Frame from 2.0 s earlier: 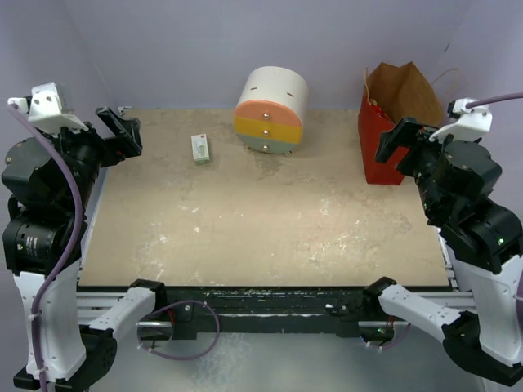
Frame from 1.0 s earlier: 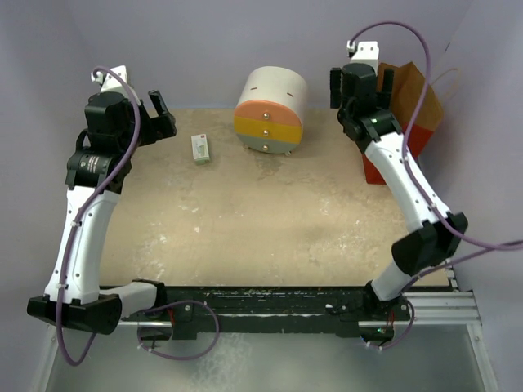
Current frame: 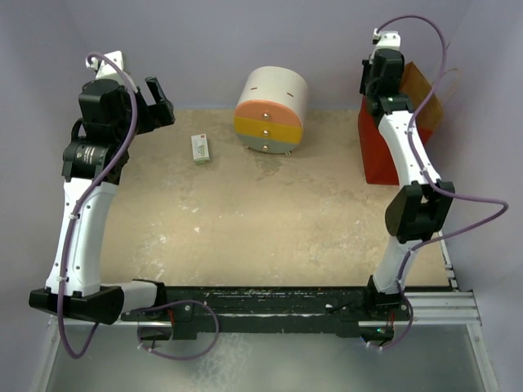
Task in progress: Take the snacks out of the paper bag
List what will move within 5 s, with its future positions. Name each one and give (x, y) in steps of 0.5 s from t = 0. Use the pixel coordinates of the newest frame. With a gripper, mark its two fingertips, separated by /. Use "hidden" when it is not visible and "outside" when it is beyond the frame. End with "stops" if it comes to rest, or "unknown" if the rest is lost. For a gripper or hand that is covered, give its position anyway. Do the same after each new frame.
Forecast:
red paper bag: (396, 122) (384, 137) (342, 187) (316, 200) (316, 200) (316, 200) (312, 198) (315, 195) (319, 197) (323, 226) (321, 221)
large red candy pouch: hidden hidden (328, 186) (306, 202) (306, 202) (306, 202) (305, 203) (313, 196) (315, 190) (326, 229) (324, 228)
yellow M&M's packet: hidden hidden hidden hidden hidden hidden hidden (333, 176) hidden (345, 219) (358, 220)
robot's left gripper: (138, 112)/(171, 105) (144, 121)/(175, 112) (158, 156)/(181, 145) (182, 192)/(194, 177) (196, 183)/(206, 166) (208, 181)/(217, 161) (211, 183)/(221, 165) (213, 174)/(223, 156) (214, 179)/(224, 162) (219, 203)/(233, 188) (228, 211)/(244, 201)
robot's right gripper: (371, 79)/(371, 79) (375, 107)/(375, 107) (308, 168)/(308, 168) (246, 174)/(251, 172) (306, 153)/(340, 145) (357, 158)/(388, 158) (363, 153)/(363, 153) (374, 131)/(374, 131) (341, 124)/(341, 124) (321, 150)/(321, 150) (330, 140)/(330, 140)

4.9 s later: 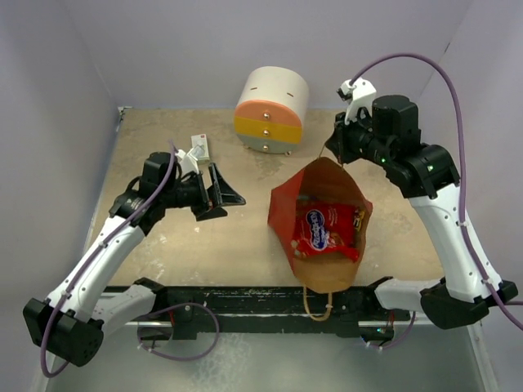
red paper bag: (320, 223) (322, 210) (323, 207) (324, 209) (326, 212) (327, 212) (330, 208) (330, 206) (333, 211) (320, 205) (324, 205)
large red candy pouch: (325, 231) (317, 210) (317, 204) (320, 205) (320, 206) (321, 206) (324, 204) (327, 210) (321, 202) (317, 176) (301, 163)
silver snack packet: hidden hidden hidden hidden hidden hidden hidden hidden (320, 222) (310, 214) (319, 208)
purple M&M's packet: hidden hidden hidden hidden hidden hidden hidden hidden (343, 226) (331, 225) (337, 225)
yellow M&M's packet: (358, 220) hidden hidden hidden hidden hidden hidden (347, 194) (357, 212) (342, 216) (346, 212)
robot's left gripper: (228, 212)/(244, 201) (234, 194)/(249, 188) (294, 222)/(303, 223) (311, 216)/(318, 223) (307, 210)/(312, 233) (313, 207)/(315, 236) (318, 208)/(319, 227) (317, 211)/(317, 211) (316, 191)/(316, 191) (315, 160)/(315, 160) (314, 130)/(314, 130)
robot's right gripper: (329, 141)/(329, 141) (332, 135)/(332, 135) (335, 133)/(335, 133) (334, 133)/(334, 133) (337, 134)/(337, 134) (334, 132)/(334, 132) (333, 133)/(333, 133) (334, 133)/(334, 133) (340, 138)/(340, 138) (339, 135)/(339, 135) (347, 133)/(347, 133)

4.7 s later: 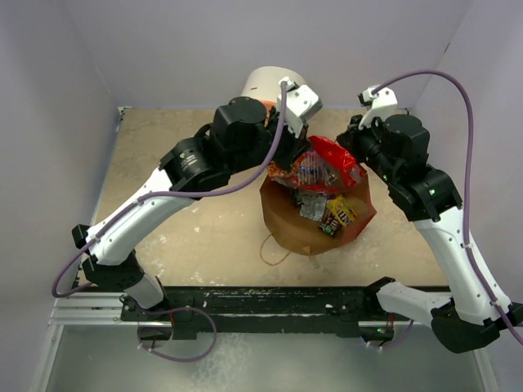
red paper bag: (317, 203) (330, 208) (335, 202) (335, 194) (335, 194) (340, 198) (348, 199) (346, 188) (336, 204) (338, 215) (337, 215)
large red candy pouch: (315, 167) (289, 160) (231, 159) (163, 180) (168, 205) (190, 212) stops
silver snack packet: (313, 207) (325, 209) (333, 203) (335, 196) (333, 195) (333, 202) (338, 206) (345, 187) (332, 200) (324, 218) (320, 216)
purple M&M's packet: (331, 222) (343, 227) (344, 221) hidden (344, 216) (348, 220) (358, 222) (365, 203) (355, 208) (354, 217) (353, 218)
yellow M&M's packet: (342, 211) (350, 213) hidden hidden (353, 202) (358, 209) (368, 213) (372, 192) (361, 199) (354, 205) (352, 204)
robot's left gripper: (313, 142)/(313, 142) (308, 129)/(308, 129) (213, 131)/(213, 131) (152, 144)/(152, 144) (168, 180)/(168, 180) (207, 214)/(223, 207) (214, 198)/(231, 191) (210, 199)/(227, 194) (219, 199)/(233, 198) (284, 228)/(301, 244) (328, 243)/(333, 250)
robot's right gripper: (340, 135)/(340, 135) (355, 130)/(355, 130) (375, 124)/(375, 124) (375, 119)/(375, 119) (374, 117)/(374, 117) (360, 126)/(360, 126) (381, 118)/(381, 118) (373, 104)/(373, 104) (338, 162)/(338, 162) (326, 165)/(326, 165) (327, 159)/(327, 159)

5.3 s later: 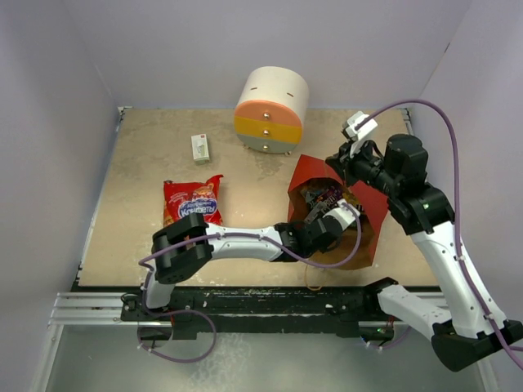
silver snack packet: (319, 215) hidden hidden hidden (318, 232) (296, 227) (256, 215) hidden hidden hidden (244, 191)
robot's left gripper: (324, 227)/(330, 234) (315, 216)/(335, 236) (317, 218)/(329, 229) (320, 218)/(327, 226) (310, 231)/(314, 236) (275, 228)/(280, 231) (237, 225)/(241, 227) (248, 201)/(251, 201) (242, 196)/(248, 197) (230, 198)/(251, 200) (243, 219)/(266, 222)
robot's right gripper: (327, 158)/(327, 158) (326, 157)/(326, 157) (328, 155)/(328, 155) (329, 154)/(329, 154) (332, 149)/(332, 149) (336, 148)/(336, 148) (333, 151)/(333, 151) (330, 158)/(330, 158) (334, 159)/(334, 159) (332, 155)/(332, 155) (325, 149)/(325, 149)

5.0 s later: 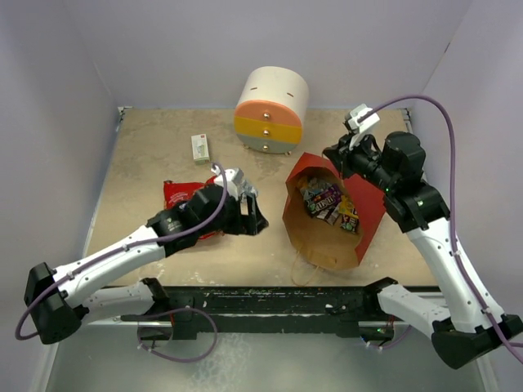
red paper bag: (333, 213) (331, 212) (331, 212) (331, 211) (329, 210) (330, 210) (330, 211) (327, 216) (328, 215) (334, 204) (340, 200)
purple M&M's packet: (350, 221) (347, 222) (346, 222) (346, 223) hidden hidden hidden (334, 225) (327, 225) (298, 222) (267, 211)
yellow M&M's packet: (347, 208) (344, 209) (344, 209) (343, 209) hidden hidden hidden (348, 223) (346, 221) (344, 215) (351, 207)
robot's left gripper: (244, 220)/(267, 223) (268, 235)/(289, 246) (312, 235)/(321, 244) (325, 223)/(333, 235) (337, 221)/(345, 237) (335, 216)/(347, 232) (334, 221)/(339, 227) (323, 227)/(326, 231) (317, 232)/(319, 236) (292, 232)/(293, 235) (253, 211)/(256, 214)
robot's right gripper: (325, 149)/(325, 149) (320, 148)/(320, 148) (320, 148)/(320, 148) (323, 147)/(323, 147) (324, 149)/(324, 149) (325, 150)/(325, 150) (328, 150)/(328, 150) (335, 154)/(335, 154) (338, 147)/(338, 147) (352, 132)/(352, 132) (367, 115)/(367, 115)

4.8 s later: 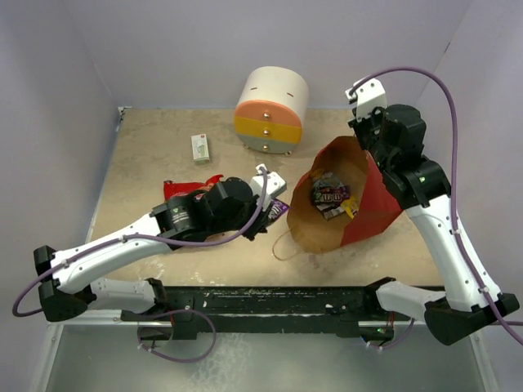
red paper bag: (343, 198) (334, 203) (335, 214) (335, 217) (335, 217) (334, 217) (335, 216) (336, 215) stops
purple M&M's packet: (275, 212) (252, 208) hidden hidden (246, 220) stops
yellow M&M's packet: (351, 207) (351, 207) (352, 210) (352, 211) (352, 211) (352, 211) (353, 211) (354, 211) (358, 213) stops
robot's left gripper: (267, 220)/(269, 222) (242, 213)/(245, 215) (248, 218)/(250, 219) (247, 223)/(249, 224) (232, 217)/(249, 225) (246, 209)/(265, 216) (298, 233)/(309, 247) (316, 223)/(321, 234) (317, 204)/(326, 218) (317, 198)/(326, 211) (321, 205)/(322, 209)
robot's right gripper: (365, 117)/(365, 117) (339, 137)/(339, 137) (342, 163)/(342, 163) (337, 159)/(337, 159) (336, 163)/(336, 163) (330, 163)/(330, 163) (329, 157)/(329, 157) stops

